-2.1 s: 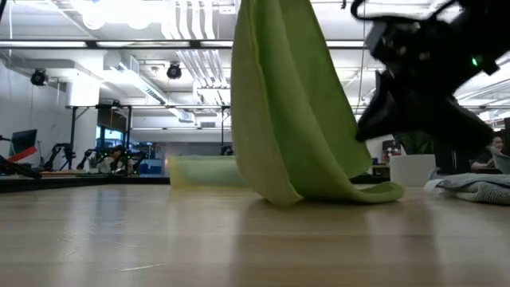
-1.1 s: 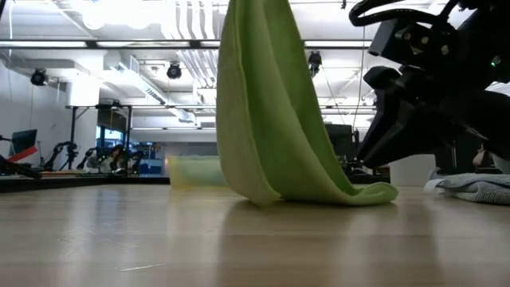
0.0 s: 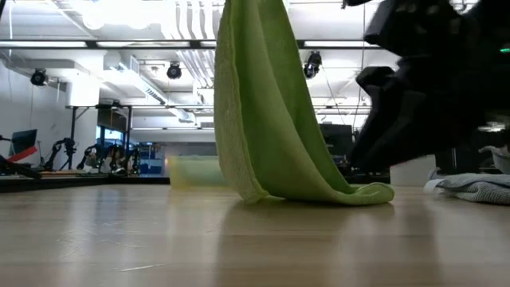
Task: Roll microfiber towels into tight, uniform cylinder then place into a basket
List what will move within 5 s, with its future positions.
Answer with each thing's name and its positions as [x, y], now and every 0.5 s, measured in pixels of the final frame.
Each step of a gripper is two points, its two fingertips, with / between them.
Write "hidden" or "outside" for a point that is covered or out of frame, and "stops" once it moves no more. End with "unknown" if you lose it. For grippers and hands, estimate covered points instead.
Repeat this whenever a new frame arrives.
green microfiber towel: [272, 109] [272, 109] [271, 109] [270, 109] [269, 109] [268, 109] [268, 109] [258, 101] [230, 86] [227, 88] [284, 132]
robot's right gripper: [359, 169]/[350, 161] [358, 200]/[350, 183] [349, 190]/[343, 174] [341, 183]/[338, 168] [334, 193]/[333, 177] [335, 193]/[334, 177] [335, 188]/[335, 188] [333, 100]/[333, 100] outside outside [346, 75]/[346, 75]

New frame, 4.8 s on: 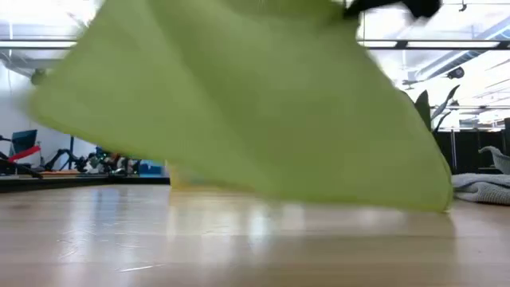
green microfiber towel: [255, 108] [328, 169] [324, 149] [346, 114] [358, 118] [305, 105] [339, 110] [336, 124] [316, 120] [286, 124] [292, 119]
robot's left gripper: outside [134, 10]/[134, 10] [149, 7]/[149, 7] outside outside outside outside outside outside outside outside
robot's right gripper: [344, 18]/[344, 18] [351, 101]/[351, 101] [334, 62]/[334, 62] outside outside outside outside outside outside outside outside

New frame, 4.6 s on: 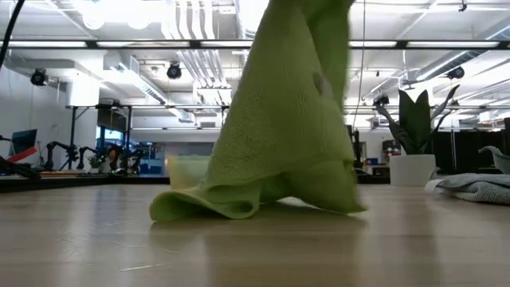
green microfiber towel: [280, 124] [295, 117] [310, 110] [317, 110] [320, 106] [333, 118] [338, 130] [341, 140] [339, 150] [343, 156] [344, 158]
robot's left gripper: outside outside [277, 14]/[296, 33] [277, 20]/[293, 41] [298, 16]/[305, 29] [344, 20]/[344, 20] outside [302, 77]/[302, 77] [285, 59]/[285, 62] [267, 83]/[252, 107] [299, 84]/[269, 115]
robot's right gripper: outside outside outside [393, 8]/[393, 8] [390, 9]/[390, 9] [394, 7]/[394, 7] [398, 13]/[398, 13] [390, 29]/[390, 29] [410, 68]/[410, 68] [400, 70]/[400, 70] [398, 71]/[398, 70]

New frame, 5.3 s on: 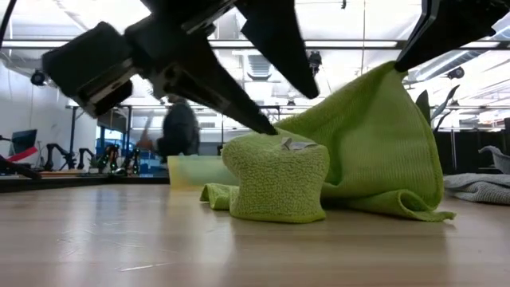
green microfiber towel: [344, 159] [344, 159] [345, 160] [345, 161] [345, 162] [345, 162] [345, 163] [345, 162] [344, 161] [345, 149] [347, 119]
robot's left gripper: [315, 84]/[284, 117] [338, 142]/[305, 175] [329, 154]/[297, 183] [324, 173]/[298, 197] [326, 170]/[319, 179] [333, 154]/[332, 161] [338, 174]/[338, 190] [327, 203]/[329, 217] [325, 220]/[325, 221] [279, 106]/[279, 106] outside
robot's right gripper: [397, 70]/[397, 70] [396, 69]/[396, 69] [395, 69]/[395, 69] [391, 67]/[391, 67] [391, 67]/[391, 67] [390, 66]/[390, 66] [389, 66]/[389, 66] [390, 66]/[389, 66] [389, 66]/[389, 66] [389, 65]/[389, 65] [383, 35]/[383, 35]

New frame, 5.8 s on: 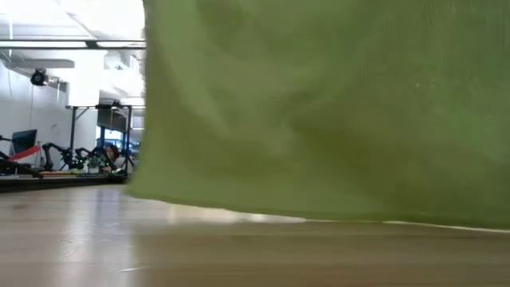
green microfiber towel: [351, 72] [301, 100] [251, 128] [301, 175] [314, 179] stops
robot's left gripper: outside outside [139, 5]/[139, 5] [139, 77]/[139, 77] [170, 115]/[170, 115] [187, 175]/[187, 175] [185, 198]/[185, 198] [175, 215]/[175, 215] [221, 93]/[221, 93] [214, 153]/[212, 169] [216, 121]/[221, 139]
robot's right gripper: outside outside [347, 25]/[347, 25] [348, 97]/[348, 97] [350, 109]/[350, 109] [350, 107]/[350, 107] [350, 106]/[350, 106] [351, 109]/[351, 109] [352, 110]/[352, 110] stops

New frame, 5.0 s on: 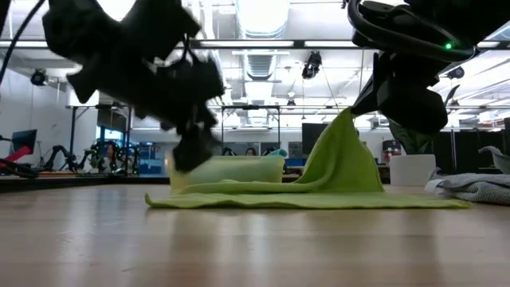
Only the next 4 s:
robot's left gripper: [216, 121]/[221, 139] [238, 136]/[239, 147] [214, 168]/[212, 183] [222, 172]/[217, 190] [222, 181]/[218, 195] [224, 177]/[223, 187] [226, 180]/[226, 183] [224, 174]/[224, 174] [225, 177]/[226, 179]

